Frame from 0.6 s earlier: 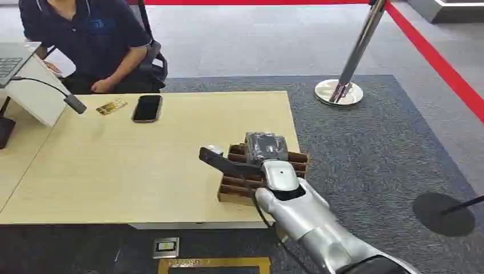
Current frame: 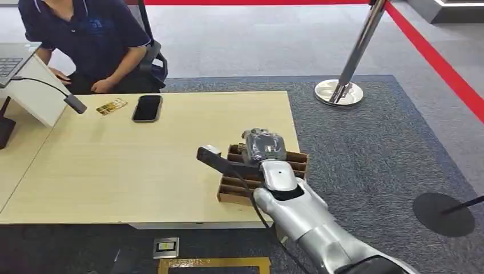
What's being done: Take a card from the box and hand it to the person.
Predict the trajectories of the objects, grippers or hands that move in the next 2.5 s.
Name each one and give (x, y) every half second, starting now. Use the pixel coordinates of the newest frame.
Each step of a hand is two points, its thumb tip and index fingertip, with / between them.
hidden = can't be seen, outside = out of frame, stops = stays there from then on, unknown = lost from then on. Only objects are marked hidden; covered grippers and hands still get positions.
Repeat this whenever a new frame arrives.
five-fingered robot hand: (243, 149)/(244, 135) (245, 151)/(246, 141) (237, 140)/(239, 129) (229, 129)/(232, 118) (190, 124)/(192, 112) (166, 122)/(169, 109)
human hand on the right: (95, 85)/(92, 90) (95, 85)/(92, 90) (92, 80)/(92, 85) (88, 75)/(92, 80) (147, 91)/(138, 102) (182, 101)/(166, 116)

